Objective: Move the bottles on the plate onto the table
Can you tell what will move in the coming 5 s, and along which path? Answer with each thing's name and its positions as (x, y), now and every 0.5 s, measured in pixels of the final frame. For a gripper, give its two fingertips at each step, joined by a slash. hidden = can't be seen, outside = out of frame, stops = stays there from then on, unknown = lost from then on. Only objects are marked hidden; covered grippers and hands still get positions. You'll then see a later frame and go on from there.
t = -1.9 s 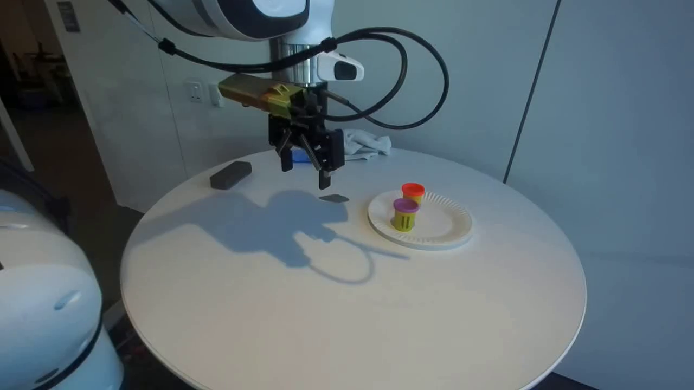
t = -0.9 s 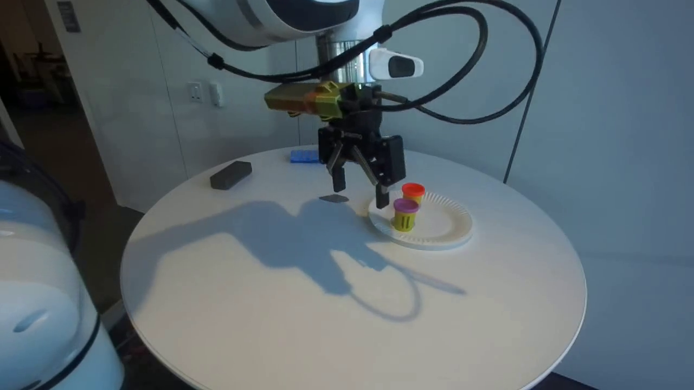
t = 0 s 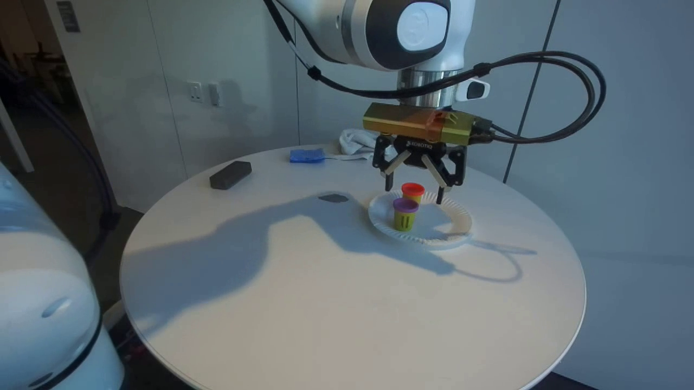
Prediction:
yellow tub with purple lid: (406, 215) (406, 215) (406, 215) (406, 215) (410, 215) (428, 203) (422, 151) (378, 134) (360, 144) (351, 158) (350, 169)
gripper: (438, 202)/(391, 191) (445, 206)/(398, 200) (428, 201)/(385, 195) (426, 217)/(386, 211) (420, 223)/(398, 220) (435, 218)/(414, 216) (439, 161)/(415, 162) (389, 135)/(369, 138) (360, 151)/(342, 155) (358, 161)/(342, 164) (357, 179)/(343, 181)

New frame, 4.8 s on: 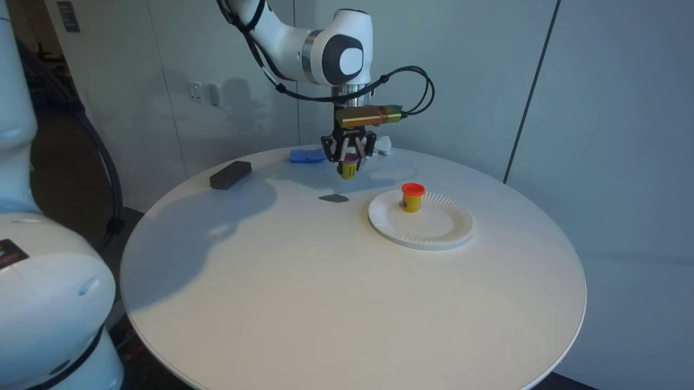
yellow tub with purple lid: (349, 166) (352, 173) (357, 174) (362, 174) stops
yellow tub with red lid: (412, 197) (412, 197) (412, 197) (412, 197) (412, 197) (412, 197) (412, 197) (412, 197) (412, 197) (411, 188) (410, 167)
gripper: (355, 171)/(341, 173) (361, 179)/(342, 183) (383, 160)/(355, 170) (406, 115)/(368, 125) (419, 142)/(374, 142) (419, 176)/(378, 175) (436, 189)/(395, 189) (432, 189)/(392, 186) (429, 196)/(392, 192) (421, 202)/(401, 200) (426, 189)/(407, 189)

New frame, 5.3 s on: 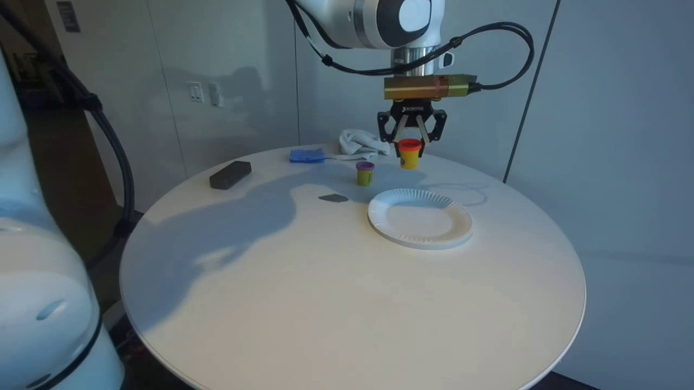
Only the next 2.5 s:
yellow tub with red lid: (409, 154) (360, 144) (329, 148) (327, 170) (331, 179) (332, 180)
gripper: (420, 158)/(400, 159) (361, 132)/(343, 133) (336, 149)/(319, 151) (334, 174)/(317, 174) (344, 178)/(321, 179) (358, 166)/(326, 167)

